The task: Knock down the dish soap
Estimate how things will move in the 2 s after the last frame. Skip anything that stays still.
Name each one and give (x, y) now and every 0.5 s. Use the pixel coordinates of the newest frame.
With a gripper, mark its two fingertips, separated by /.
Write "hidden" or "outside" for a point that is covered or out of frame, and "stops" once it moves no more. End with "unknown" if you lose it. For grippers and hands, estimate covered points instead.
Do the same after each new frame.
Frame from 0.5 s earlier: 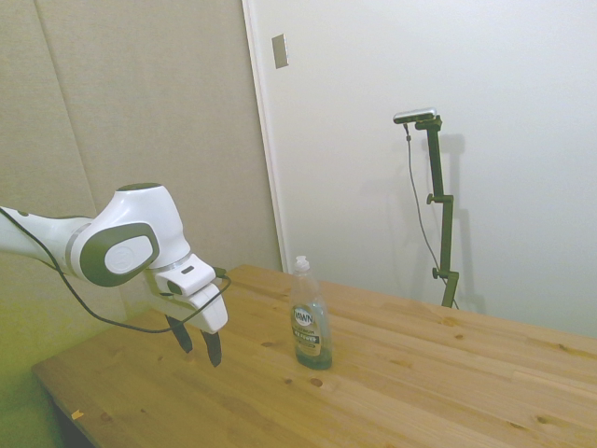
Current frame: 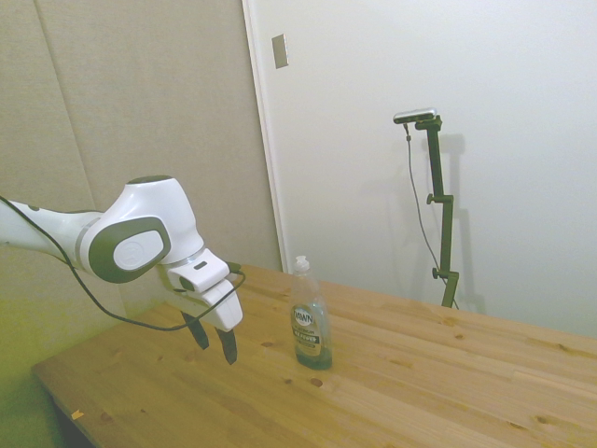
Dawn dish soap bottle: (310, 322) (310, 322) (310, 322) (322, 316) (329, 312)
gripper: (231, 357)/(206, 343) (255, 336)/(240, 328) (280, 323)/(275, 321) (311, 308)/(311, 308) (332, 302)/(332, 302)

